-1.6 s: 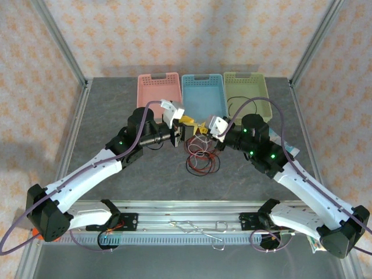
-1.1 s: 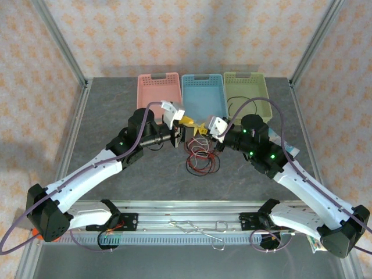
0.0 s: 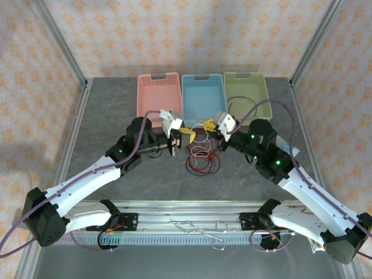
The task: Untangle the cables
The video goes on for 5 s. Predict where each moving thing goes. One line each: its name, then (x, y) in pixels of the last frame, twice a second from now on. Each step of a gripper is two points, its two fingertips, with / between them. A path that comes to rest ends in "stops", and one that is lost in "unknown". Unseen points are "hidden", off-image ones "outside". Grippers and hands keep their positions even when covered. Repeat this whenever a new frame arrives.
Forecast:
white cable: (201, 138) (198, 139) (196, 142) (194, 148) (192, 151) (196, 149) (193, 154) (191, 148) (196, 148) (194, 138) (172, 135)
robot's left gripper: (195, 134)/(195, 134) (198, 132)/(198, 132) (193, 125)/(197, 129) (180, 126)/(187, 134) (186, 125)/(192, 131) (189, 125)/(194, 131) (187, 125)/(193, 132) (187, 121)/(193, 129) (187, 117)/(194, 125) (179, 108)/(189, 114) (163, 103)/(176, 106)
robot's right gripper: (205, 124)/(205, 124) (199, 128)/(199, 128) (198, 130)/(198, 130) (201, 128)/(201, 128) (197, 133)/(197, 133) (196, 135)/(196, 135) (195, 135)/(195, 135) (193, 135)/(193, 135) (194, 134)/(194, 134) (191, 139)/(191, 139) (199, 138)/(199, 138)

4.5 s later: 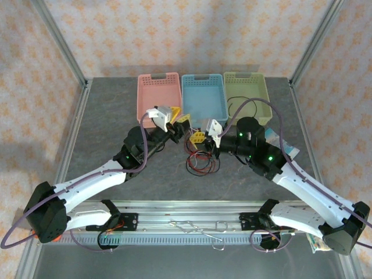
white cable: (194, 138) (172, 135) (151, 133) (139, 137) (134, 137) (134, 137) (134, 137) (135, 137) (140, 130) (145, 122) (162, 129)
robot's left gripper: (179, 108)/(189, 114) (163, 103)/(177, 107) (127, 103)/(142, 101) (121, 109)/(137, 107) (106, 135)/(116, 129) (110, 139)/(117, 132) (111, 136)/(118, 130) (115, 140)/(121, 134) (119, 135)/(119, 135) (124, 111)/(125, 111) (157, 115)/(157, 115)
robot's right gripper: (191, 139)/(191, 139) (198, 138)/(198, 138) (214, 135)/(214, 135) (213, 130)/(214, 129) (206, 137)/(212, 133) (204, 139)/(211, 136) (205, 139)/(211, 136) (205, 140)/(211, 136) (205, 139)/(212, 136) (205, 134)/(215, 130) (177, 133)/(189, 127)

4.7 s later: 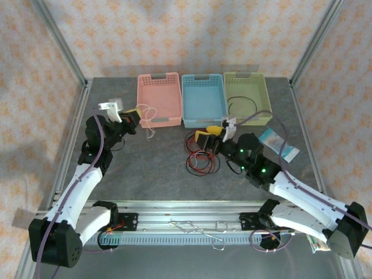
white cable: (147, 119) (171, 135) (166, 121) (154, 100) (142, 79) (146, 64) (152, 61) (161, 81) (161, 83) (163, 96) (162, 106)
robot's left gripper: (139, 110)/(139, 110) (164, 117)/(164, 117) (170, 119)/(170, 120) (154, 113)/(154, 113) (127, 84)/(127, 84) (129, 50)/(129, 50) (144, 42)/(144, 42) (147, 50)/(147, 50) (156, 71)/(156, 71) (154, 89)/(161, 87) (151, 97)/(169, 93)
robot's right gripper: (197, 132)/(207, 128) (174, 125)/(187, 120) (176, 115)/(190, 115) (207, 114)/(222, 119) (239, 122)/(254, 130) (237, 120)/(257, 126) (246, 106)/(269, 113) (247, 106)/(271, 113) (247, 107)/(269, 115) (245, 112)/(266, 121) (232, 131)/(245, 135)

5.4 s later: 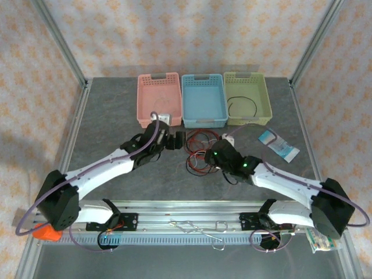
white cable: (199, 158) (199, 158) (199, 158) (199, 157) (200, 146) (205, 122) (203, 103) (189, 117) (185, 124) (187, 122) (187, 121)
robot's left gripper: (163, 132)/(182, 133) (159, 152)/(177, 151) (160, 151)/(177, 151) (160, 149)/(177, 149) (159, 137)/(174, 138) (161, 131)/(176, 136) (162, 122)/(179, 137) (170, 119)/(182, 136) (177, 122)/(185, 137) (181, 128)/(185, 135) (182, 130)/(182, 130)
robot's right gripper: (209, 154)/(215, 156) (197, 161)/(202, 162) (194, 161)/(199, 162) (195, 161)/(197, 161) (201, 144)/(201, 144) (207, 118)/(207, 118) (203, 103)/(203, 103) (190, 117)/(190, 117) (186, 126)/(186, 126) stops

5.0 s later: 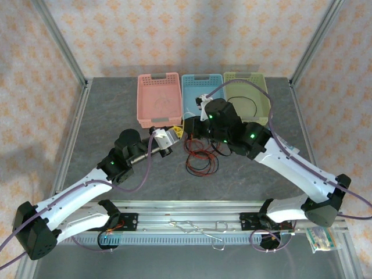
white cable: (187, 121) (181, 117) (169, 105) (162, 95) (163, 98) (164, 102) (164, 105) stops
robot's left gripper: (182, 130)/(182, 130) (176, 122)/(176, 122) (162, 103)/(163, 103) (159, 91)/(159, 91) (162, 84)/(162, 84) (155, 90)/(167, 87) (154, 89)/(175, 86) (159, 142)/(180, 140) (168, 159)/(188, 158) (172, 161)/(191, 160) (173, 161)/(192, 160)
robot's right gripper: (185, 123)/(185, 123) (191, 119)/(204, 119) (204, 113)/(222, 116) (192, 100)/(208, 103) (179, 95)/(194, 97) (184, 107)/(199, 109) (196, 116)/(211, 120) (212, 145)/(221, 149) (215, 160)/(218, 161) (211, 161)/(214, 162) (210, 162)/(213, 163)

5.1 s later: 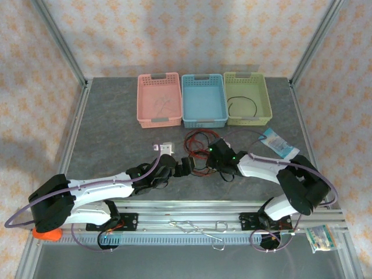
red cable: (202, 159) (205, 156) (206, 143) (210, 129) (214, 117) (219, 107) (212, 97) (200, 93) (199, 101) (200, 105) (201, 106)
robot's left gripper: (173, 161)/(191, 160) (165, 152)/(184, 150) (160, 143)/(180, 147) (171, 139)/(189, 144) (189, 144)/(206, 150) (182, 129)/(200, 134) (167, 107)/(186, 108) (165, 102)/(184, 102) (174, 108)/(191, 109) (178, 115)/(195, 117) (181, 127)/(199, 131)
robot's right gripper: (210, 162)/(212, 163) (214, 153)/(214, 153) (222, 134)/(222, 134) (227, 120)/(227, 120) (232, 112)/(232, 112) (234, 101)/(234, 101) (225, 85)/(225, 85) (209, 79)/(209, 79) (211, 92)/(211, 92) (208, 91)/(213, 92) (213, 98)/(218, 99)

